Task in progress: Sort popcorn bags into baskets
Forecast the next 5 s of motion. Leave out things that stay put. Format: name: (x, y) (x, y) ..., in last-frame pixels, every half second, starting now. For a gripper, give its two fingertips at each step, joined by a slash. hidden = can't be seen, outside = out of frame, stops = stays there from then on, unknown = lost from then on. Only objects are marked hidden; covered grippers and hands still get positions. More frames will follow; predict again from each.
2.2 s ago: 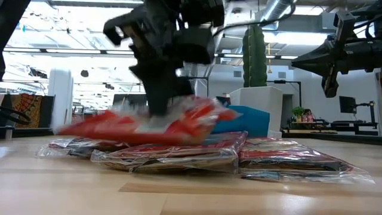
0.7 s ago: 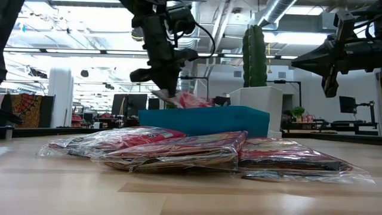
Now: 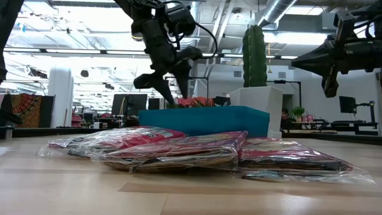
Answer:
red popcorn bag: (124, 140) (124, 140) (124, 140) (124, 140) (135, 143) (147, 140) (148, 125) (158, 60) (171, 68) (167, 89) (174, 99)
red popcorn bag: (104, 148) (104, 148) (104, 148) (104, 148) (125, 149) (149, 150) (156, 149) stops
red popcorn bag: (176, 153) (176, 153) (176, 153) (176, 153) (218, 158) (260, 162) (264, 162) stops
red popcorn bag: (296, 160) (296, 160) (296, 160) (296, 160) (320, 162) (344, 164) stops
robot's left gripper: (176, 104)/(187, 99) (138, 75)/(153, 64) (113, 110)/(132, 101) (116, 130)/(135, 117) (124, 143)/(143, 128) (140, 154)/(142, 153) (161, 109)/(161, 109) (167, 46)/(167, 46) (168, 68)/(168, 68) (175, 85)/(175, 85) (189, 96)/(189, 96)

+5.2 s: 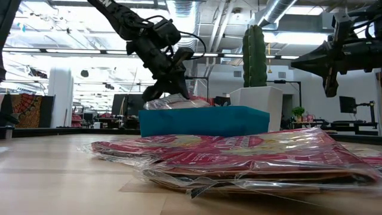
red popcorn bag: (156, 149) (156, 149) (156, 149) (156, 149) (158, 150) (136, 146) (147, 110) (182, 59) (204, 85) (214, 101) hidden
robot's left gripper: (188, 99)/(189, 99) (184, 96)/(193, 84) (153, 57)/(163, 43) (142, 118)/(157, 105) (142, 159)/(160, 150) (146, 160)/(147, 159) (150, 94)/(151, 94) (176, 65)/(176, 65) (199, 82)/(199, 82) (211, 99)/(213, 98) (210, 95)/(223, 83)

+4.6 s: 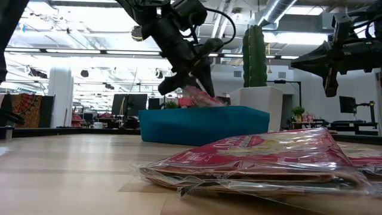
red popcorn bag: (258, 162) (258, 162) (258, 162) (258, 162) (257, 162) (257, 162) (266, 157) (230, 74) hidden hidden hidden
robot's left gripper: (210, 100)/(214, 97) (211, 85)/(223, 71) (190, 12)/outside (144, 28)/outside (165, 104)/(189, 67) (206, 165)/(244, 135) (211, 191)/(223, 186) (233, 94)/(233, 94) (197, 50)/(197, 50) (183, 87)/(183, 87) (186, 102)/(191, 100)
robot's right gripper: (291, 63)/(291, 67) (291, 62)/(291, 66) (292, 62)/(291, 66) (298, 60)/(297, 65) (300, 61)/(299, 66) (298, 67)/(297, 71) stops

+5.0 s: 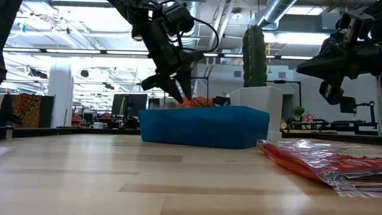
red popcorn bag: (335, 165) (335, 165) (335, 165) (335, 165) (335, 165) (315, 165) (301, 166) (291, 167) (286, 165) (267, 159) (258, 146)
robot's left gripper: (186, 102)/(191, 100) (190, 58)/(200, 40) outside (157, 32)/outside (159, 101)/(182, 70) (168, 120)/(192, 89) (183, 151)/(210, 117) (185, 159)/(214, 128) (183, 169)/(212, 139) (185, 168)/(212, 141) (211, 147)/(213, 145)
robot's right gripper: (298, 67)/(297, 72) (300, 64)/(299, 68) (311, 32)/(310, 37) (381, 122)/(379, 125) (379, 165)/(378, 167) (338, 149)/(337, 151) (290, 147)/(290, 149) (317, 138)/(316, 140) (346, 154)/(342, 156) (295, 153)/(293, 155) (302, 111)/(300, 113)

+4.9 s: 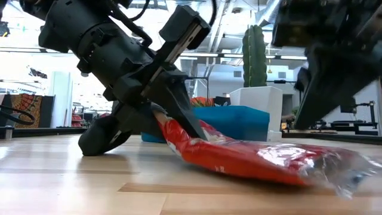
red popcorn bag: (261, 155) (246, 110) (230, 65) (221, 75) (221, 88) (222, 90) hidden hidden hidden hidden hidden
robot's left gripper: (204, 151)/(206, 149) (242, 94)/(242, 93) (231, 30)/(232, 29) (224, 56)/(224, 56) (226, 81)/(225, 80) (232, 57)/(232, 47) outside (153, 0)/outside (119, 51)/(117, 34) (112, 66)/(111, 50) (107, 83)/(108, 68)
robot's right gripper: (298, 127)/(296, 129) (300, 55)/(299, 58) (308, 62)/(307, 62) (308, 64)/(307, 64) (304, 68)/(304, 68) (299, 62)/(299, 62) (309, 1)/(308, 4) outside/(322, 3) (311, 34)/(309, 39) (309, 45)/(307, 49) (309, 45)/(307, 49)

